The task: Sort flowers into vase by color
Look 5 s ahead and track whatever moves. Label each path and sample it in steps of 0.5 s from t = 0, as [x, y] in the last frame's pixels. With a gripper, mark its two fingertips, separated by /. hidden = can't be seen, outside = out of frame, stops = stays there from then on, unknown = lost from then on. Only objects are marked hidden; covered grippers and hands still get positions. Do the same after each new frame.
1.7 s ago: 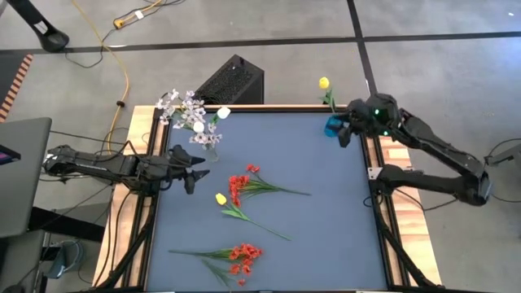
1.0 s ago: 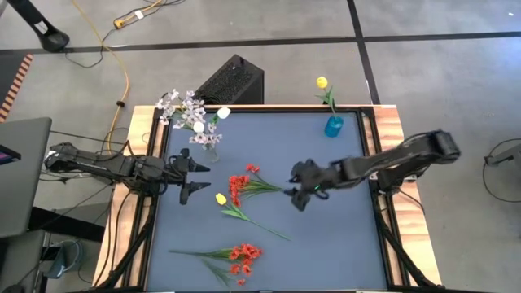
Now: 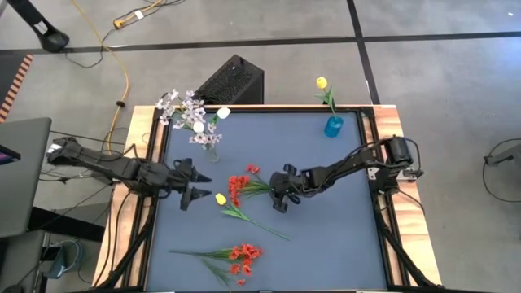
red flower bunch: [257, 186] [290, 151] [324, 116] [344, 92] [345, 82] [346, 73] [344, 70] [346, 75] [340, 87] [340, 91] [339, 92]
robot's left gripper: [211, 181]/[212, 192] [218, 195]/[219, 203] [219, 194]/[220, 201] stops
robot's right gripper: [272, 194]/[274, 188] [273, 192]/[273, 191] [311, 137]/[311, 136] [342, 99]/[343, 99] [348, 90]/[349, 90] [341, 85]/[342, 85] [340, 85]/[341, 85] [341, 90]/[342, 90] [337, 92]/[344, 90] [327, 103]/[336, 99] [334, 110]/[343, 104]

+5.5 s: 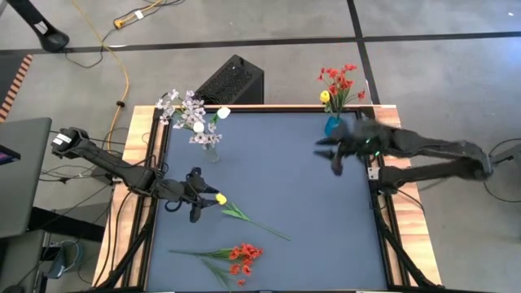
yellow tulip: [247, 217] [247, 217] [247, 217] [247, 217] [247, 217] [254, 212] [263, 187] [260, 171] [253, 168] [252, 164] [247, 161]
robot's left gripper: [219, 193]/[219, 202] [217, 203]/[216, 212] [214, 211]/[211, 220] [214, 212]/[210, 221] [213, 211]/[210, 220] [214, 210]/[211, 219] [221, 206]/[219, 215] [245, 187]/[244, 196] [262, 186]/[261, 196] [262, 185]/[261, 194] [262, 175]/[262, 184]
robot's right gripper: [313, 153]/[315, 144] [273, 213]/[274, 205] [271, 245]/[274, 237] [278, 240]/[281, 233] [282, 243]/[285, 237] [293, 230]/[293, 229] [305, 214]/[305, 213] [287, 195]/[287, 195] [274, 198]/[274, 198] [271, 195]/[271, 194] [270, 190]/[270, 190]

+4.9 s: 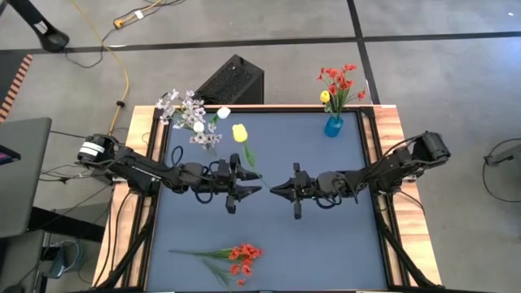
yellow tulip: [252, 161] [246, 163] [247, 164] [255, 164] [265, 169] [264, 169] [264, 165] [264, 158] [280, 141] [312, 117] [343, 94]
robot's left gripper: [262, 177]/[262, 187] [264, 173]/[264, 180] [264, 176]/[264, 176] [269, 183]/[269, 183] [272, 186]/[272, 186] [272, 184]/[272, 184] [273, 180]/[273, 180] [272, 175]/[272, 175] [265, 166]/[266, 173] [244, 182]/[246, 191] [229, 175]/[232, 183]
robot's right gripper: [270, 190]/[270, 190] [269, 187]/[269, 187] [269, 187]/[269, 186] [270, 190]/[271, 182] [267, 189]/[267, 177] [265, 189]/[266, 178] [265, 188]/[265, 178] [264, 179]/[265, 178] [276, 170]/[276, 170] [317, 130]/[317, 130] [338, 106]/[338, 106]

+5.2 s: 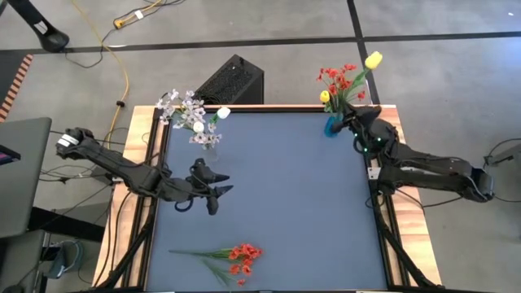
yellow tulip: [356, 85] [376, 91] [369, 92] [365, 92] [359, 97] [350, 108] [341, 118] [339, 120] [335, 120] stops
robot's left gripper: [230, 178]/[233, 186] [231, 179]/[234, 187] [231, 177]/[234, 185] [231, 179]/[234, 186] [231, 179]/[234, 186] [231, 179]/[234, 186] [231, 179]/[234, 187] [232, 183]/[234, 191] [227, 196]/[228, 205] [214, 227]/[212, 236] [199, 253]/[196, 262]
robot's right gripper: [342, 101]/[342, 101] [355, 100]/[355, 100] [349, 104]/[349, 104] [346, 104]/[346, 104] [341, 107]/[341, 107] [337, 109]/[341, 109] [332, 114]/[339, 112] [329, 118]/[339, 114] [332, 138]/[341, 132] [324, 171]/[328, 164] [322, 186]/[325, 177]

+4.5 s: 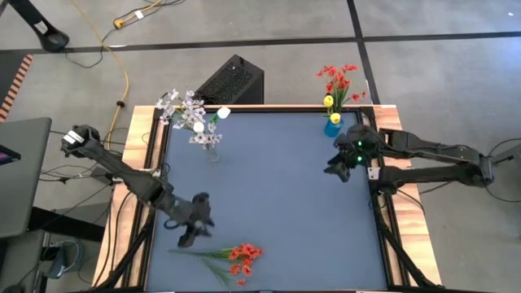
red flower bunch: [225, 260] [225, 260] [225, 260] [243, 232] [260, 205] [278, 178] [275, 169] [276, 165] [285, 162] [299, 159] [345, 139]
robot's left gripper: [214, 227]/[212, 236] [199, 253]/[196, 262] [199, 252]/[198, 258] [209, 233]/[209, 233] [236, 193]/[236, 193] [259, 192]/[259, 192] [260, 185]/[260, 185] [260, 184]/[260, 184] [260, 184]/[260, 184] [260, 182]/[260, 186] [254, 181]/[256, 192]
robot's right gripper: [324, 171]/[328, 164] [322, 186]/[325, 177] [316, 186]/[319, 178] [321, 211]/[320, 203] [292, 213]/[290, 202] [266, 190]/[265, 179] [255, 194]/[253, 181] [252, 190]/[252, 177] [251, 184]/[251, 179] [265, 176]/[265, 175] [328, 155]/[328, 155]

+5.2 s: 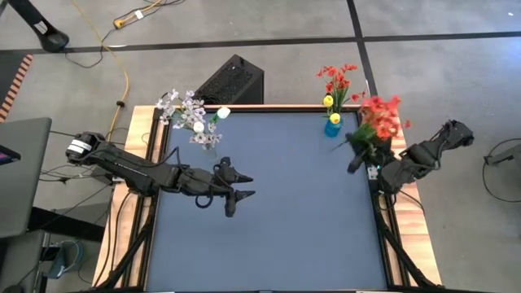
red flower bunch: [372, 126] [381, 108] [366, 97] [363, 94] [363, 94] [357, 95] [358, 98] [360, 101] [361, 104] [357, 102] [357, 102]
robot's right gripper: [347, 135]/[347, 134] [359, 116]/[360, 116] [352, 103]/[353, 103] [347, 100]/[348, 100] [349, 100]/[350, 99] [347, 102]/[348, 102] [345, 104]/[346, 104] [345, 109]/[348, 109] [337, 116]/[347, 113] [338, 119]/[349, 116] [338, 129]/[348, 124]

